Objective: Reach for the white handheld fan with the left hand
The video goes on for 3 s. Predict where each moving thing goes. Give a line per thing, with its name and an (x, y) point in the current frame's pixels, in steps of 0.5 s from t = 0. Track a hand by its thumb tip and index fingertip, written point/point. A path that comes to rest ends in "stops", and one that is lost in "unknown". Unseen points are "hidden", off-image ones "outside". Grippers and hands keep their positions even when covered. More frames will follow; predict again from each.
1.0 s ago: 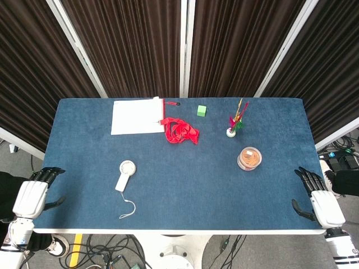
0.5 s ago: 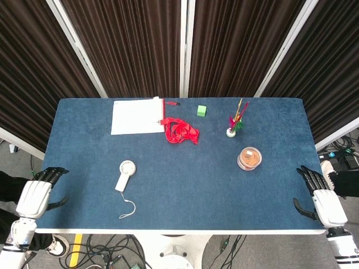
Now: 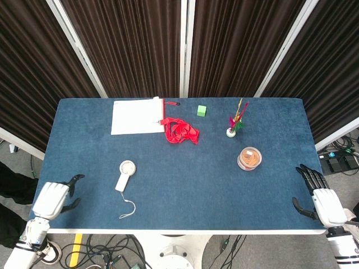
left robot hand: (80, 198)/(84, 176) (104, 201)/(112, 184) (113, 195)/(122, 179) (116, 191)/(123, 175) (116, 191)/(123, 175) (117, 191)/(124, 176) (112, 185)/(118, 168)

